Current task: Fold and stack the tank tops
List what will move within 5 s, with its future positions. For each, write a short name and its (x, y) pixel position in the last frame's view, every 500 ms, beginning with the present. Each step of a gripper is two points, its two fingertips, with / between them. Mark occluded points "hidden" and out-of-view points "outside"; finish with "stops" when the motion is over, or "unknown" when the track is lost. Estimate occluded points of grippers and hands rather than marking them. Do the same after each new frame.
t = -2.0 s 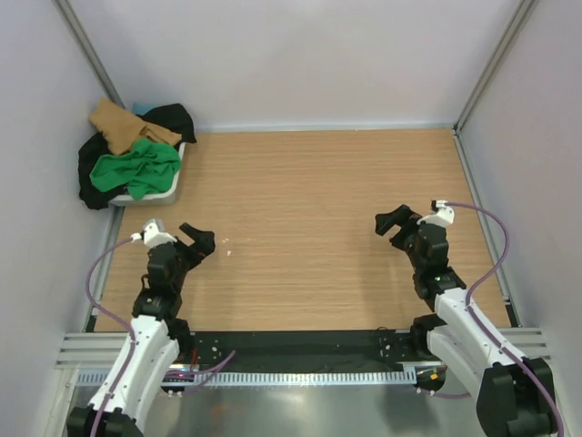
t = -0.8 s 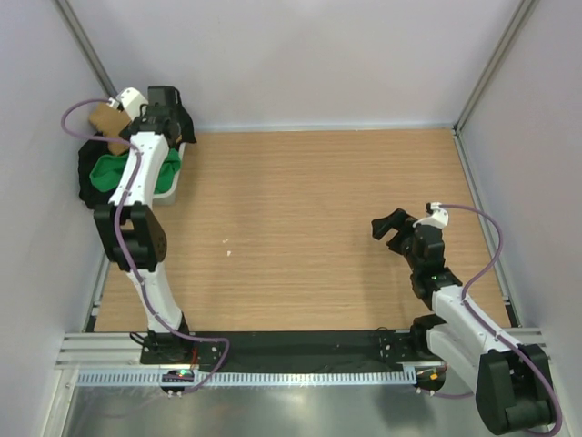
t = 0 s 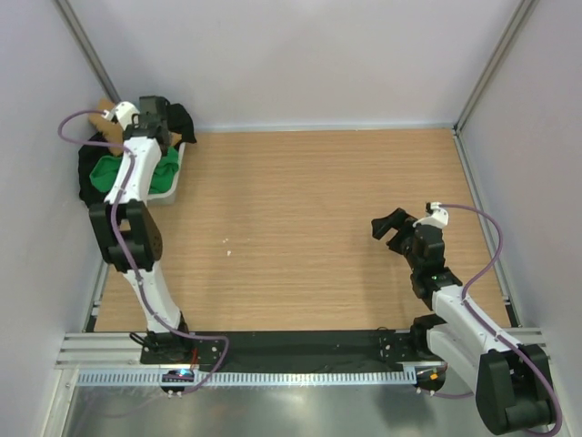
green tank top: (138, 169) (187, 146) (301, 208) (306, 265) (306, 264) (306, 263) (306, 263) (308, 257) (309, 251) (313, 244) (321, 226)
robot's left gripper: (152, 155)/(152, 155) (179, 74)/(179, 74) (255, 108)/(258, 107) (227, 196)/(258, 182) (197, 251)/(216, 228) (203, 245)/(220, 224) (204, 243)/(222, 222) (219, 244)/(239, 227) (233, 217)/(252, 202) (248, 203)/(251, 201) (235, 208)/(236, 208)
robot's right gripper: (374, 221)/(397, 232) (373, 221)/(396, 232) (376, 218)/(399, 228) (356, 231)/(374, 234) (287, 259)/(300, 251) (244, 288)/(259, 275) (264, 286)/(264, 286) (331, 225)/(331, 225) (359, 222)/(360, 222) (378, 210)/(378, 210) (387, 182)/(387, 182)

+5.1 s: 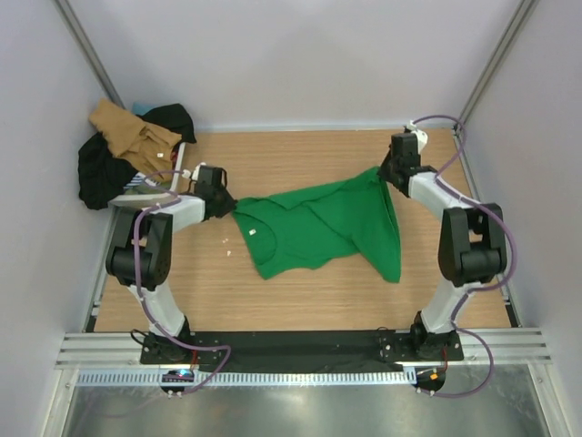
green tank top: (323, 223) (321, 222) (321, 222) (321, 222) (321, 222) (321, 222) (315, 219) (310, 220) (309, 225) (308, 230) (308, 230)
robot's left gripper: (233, 207)/(234, 207) (226, 200)/(243, 190) (245, 228)/(265, 221) (244, 275)/(264, 269) (248, 276)/(265, 270) (257, 269)/(267, 266) (243, 256)/(244, 256) (224, 253)/(224, 253) (209, 261)/(228, 250) (231, 220)/(250, 211) (266, 201)/(283, 192)
robot's right gripper: (383, 170)/(386, 172) (384, 161)/(403, 172) (388, 202)/(406, 215) (391, 253)/(408, 268) (394, 269)/(399, 274) (396, 266)/(396, 266) (404, 253)/(404, 253) (404, 251)/(405, 251) (396, 240)/(412, 251) (376, 199)/(387, 207) (362, 181)/(373, 189)

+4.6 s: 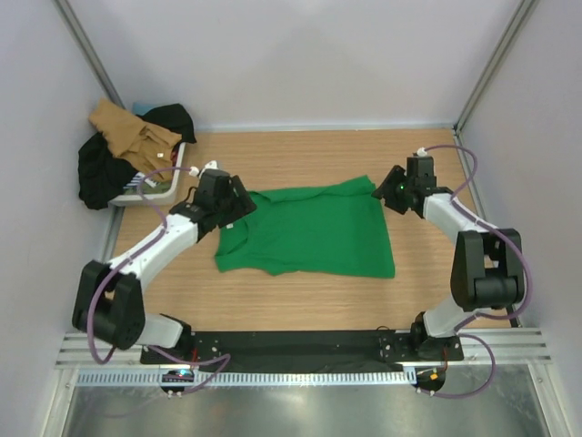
green tank top: (308, 230) (308, 230) (308, 230) (309, 221) (311, 209) stops
robot's left gripper: (237, 215)/(255, 206) (268, 200)/(285, 191) (275, 201)/(282, 198) (276, 178)/(276, 178) (260, 175)/(272, 168) (264, 174)/(279, 167) (287, 239)/(302, 239) (283, 260)/(300, 262) (283, 269)/(298, 271) (283, 267)/(298, 269) (287, 264)/(297, 265)
robot's right gripper: (374, 195)/(386, 203) (362, 182)/(371, 189) (367, 182)/(367, 182) (366, 170)/(366, 170) (358, 146)/(374, 159) (374, 165)/(381, 171) (392, 221)/(393, 221) (399, 238)/(404, 241) (396, 240)/(409, 249) (395, 239)/(405, 245) (397, 239)/(402, 242)

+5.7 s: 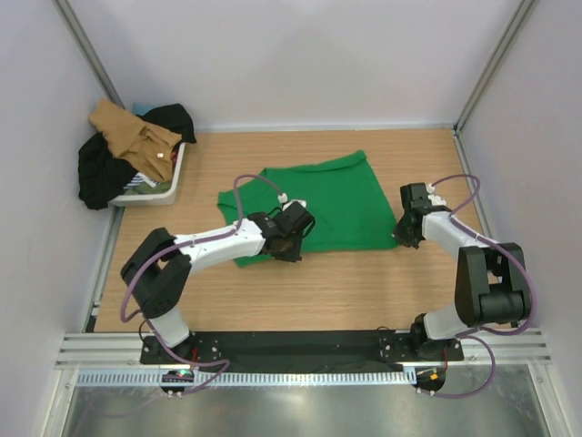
green tank top: (310, 208) (307, 224) (304, 239) (304, 241) (304, 241) (308, 236) (312, 232) (312, 232) (312, 232) (310, 224) (308, 209)
robot's left gripper: (293, 259)/(293, 259) (287, 279)/(288, 279) (272, 296)/(273, 296) (250, 300)/(266, 302) (250, 278)/(267, 278) (236, 259)/(253, 256) (220, 238)/(237, 233) (211, 218)/(227, 212) (215, 210)/(227, 206) (222, 202)/(223, 202) (222, 183)/(223, 182)
robot's right gripper: (400, 242)/(400, 242) (402, 244)/(402, 244) (397, 252)/(407, 258) (362, 206)/(373, 211) (348, 191)/(356, 195) (355, 183)/(355, 183) (359, 171)/(372, 178) (370, 186)/(380, 191) (373, 194)/(386, 199) (379, 193)/(380, 194) (371, 175)/(379, 179)

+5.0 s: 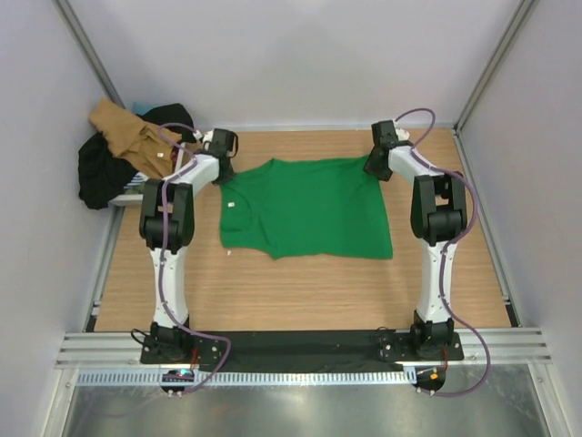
robot's left gripper: (222, 182)/(224, 181) (212, 194)/(238, 183) (220, 246)/(242, 229) (254, 263)/(270, 252) (267, 260)/(280, 252) (271, 263)/(281, 257) (279, 253)/(280, 253) (280, 258)/(280, 257) (277, 245)/(277, 245) (274, 234)/(275, 234) (275, 221)/(275, 221)
robot's right gripper: (370, 173)/(380, 178) (381, 177)/(400, 187) (385, 220)/(403, 232) (383, 242)/(396, 253) (384, 250)/(395, 259) (388, 257)/(390, 258) (389, 257)/(389, 257) (395, 247)/(395, 247) (393, 237)/(393, 237) (390, 218)/(391, 218) (387, 205)/(388, 205)

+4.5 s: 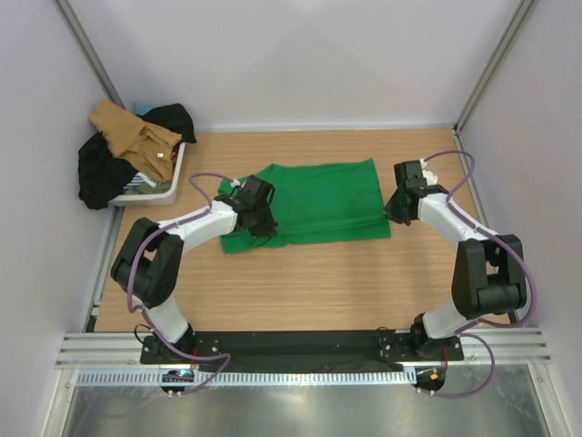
robot's left gripper: (274, 233)/(275, 233) (275, 220)/(275, 220) (273, 213)/(274, 212) (262, 213)/(279, 208) (250, 172)/(278, 164) (253, 170)/(277, 164) (260, 167)/(279, 163) (270, 166)/(277, 165) (270, 168)/(281, 165) (271, 170)/(287, 168) (278, 165)/(279, 165)
robot's right gripper: (390, 217)/(390, 217) (387, 205)/(387, 205) (385, 199)/(385, 200) (378, 193)/(393, 203) (377, 160)/(389, 168) (367, 159)/(380, 165) (369, 163)/(376, 166) (371, 162)/(372, 163) stops

